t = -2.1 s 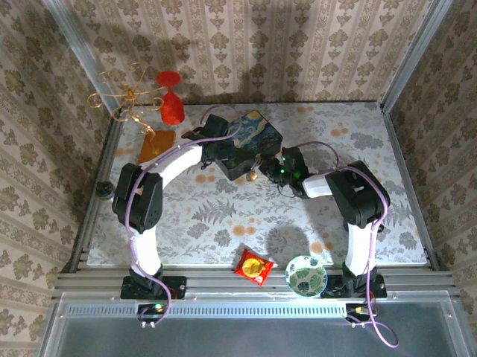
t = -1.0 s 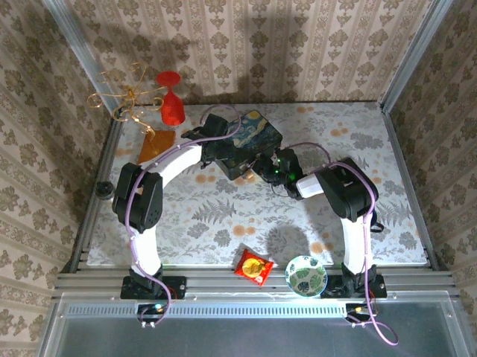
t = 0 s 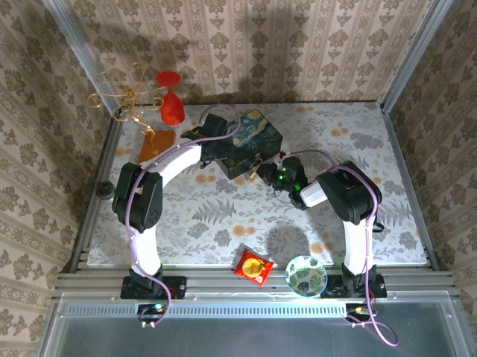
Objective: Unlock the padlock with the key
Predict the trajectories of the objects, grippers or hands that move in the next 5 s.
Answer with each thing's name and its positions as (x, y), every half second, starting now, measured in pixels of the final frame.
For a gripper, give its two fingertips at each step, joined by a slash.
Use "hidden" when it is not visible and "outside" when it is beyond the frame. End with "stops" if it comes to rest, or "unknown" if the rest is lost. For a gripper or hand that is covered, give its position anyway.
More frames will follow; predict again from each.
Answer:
robot's right gripper: (256, 169)/(256, 169) (253, 170)/(259, 174) (250, 175)/(257, 178) (259, 182)/(260, 183) (258, 172)/(261, 175) (257, 166)/(259, 168) (262, 171)/(265, 174) (261, 165)/(263, 167) (259, 166)/(262, 169) (256, 166)/(259, 169) (255, 167)/(256, 168)

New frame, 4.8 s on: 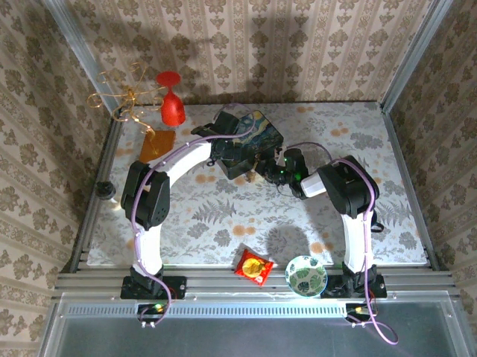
small brass padlock: (252, 173) (253, 171) (256, 169) (265, 161) (272, 160) (283, 173) (295, 190) (298, 188) (300, 188) (308, 191) (308, 191)
robot's left gripper: (208, 150)/(233, 153) (208, 150)/(233, 153) (209, 150)/(234, 153) (209, 150)/(234, 152) (209, 151)/(234, 153) (203, 153)/(229, 155) (194, 157)/(222, 157) (179, 171)/(206, 167) (170, 180)/(197, 174) (168, 180)/(195, 174) (149, 177)/(178, 172)
robot's right gripper: (254, 167)/(256, 169) (257, 166)/(257, 166) (260, 164)/(260, 164) (268, 156)/(268, 157) (272, 156)/(273, 156) (285, 177)/(285, 177) (296, 187)/(297, 187) (301, 181)/(302, 181) (302, 184)/(306, 186) (309, 180)/(319, 183) (322, 169)/(350, 177)

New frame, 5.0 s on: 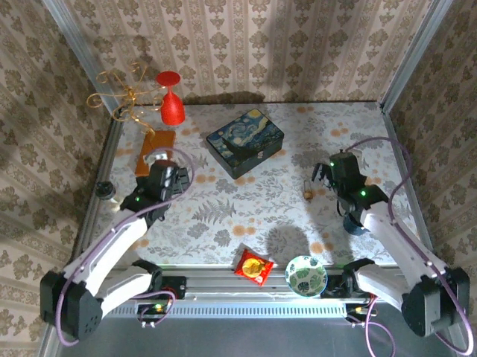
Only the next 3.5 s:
robot's left gripper: (150, 177)/(179, 172) (137, 173)/(166, 168) (136, 169)/(163, 167) (144, 166)/(170, 167) (148, 167)/(172, 169) stops
robot's right gripper: (322, 169)/(350, 177) (331, 175)/(361, 179) (337, 167)/(366, 171) (332, 162)/(359, 166) (323, 170)/(349, 172) (323, 162)/(348, 164) stops

